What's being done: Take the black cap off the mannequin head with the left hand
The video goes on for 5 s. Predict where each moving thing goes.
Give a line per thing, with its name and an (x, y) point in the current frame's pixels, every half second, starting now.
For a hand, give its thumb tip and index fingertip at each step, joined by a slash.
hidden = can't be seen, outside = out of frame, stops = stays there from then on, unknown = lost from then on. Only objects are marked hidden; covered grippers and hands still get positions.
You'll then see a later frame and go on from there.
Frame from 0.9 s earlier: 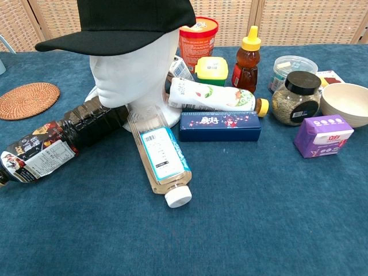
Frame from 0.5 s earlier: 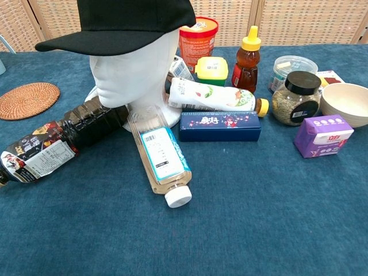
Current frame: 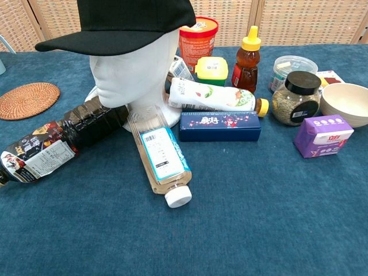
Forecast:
black baseball cap: (123, 21) (123, 21) (123, 21) (122, 14) (93, 8) (54, 2) hidden (22, 40) (38, 60) (52, 79) (52, 79)
black five-fingered robot hand: outside outside (60, 57)/(22, 10) (71, 40)/(35, 15) (65, 25)/(35, 6) outside outside outside (46, 89)/(37, 24) (40, 89)/(30, 5) outside

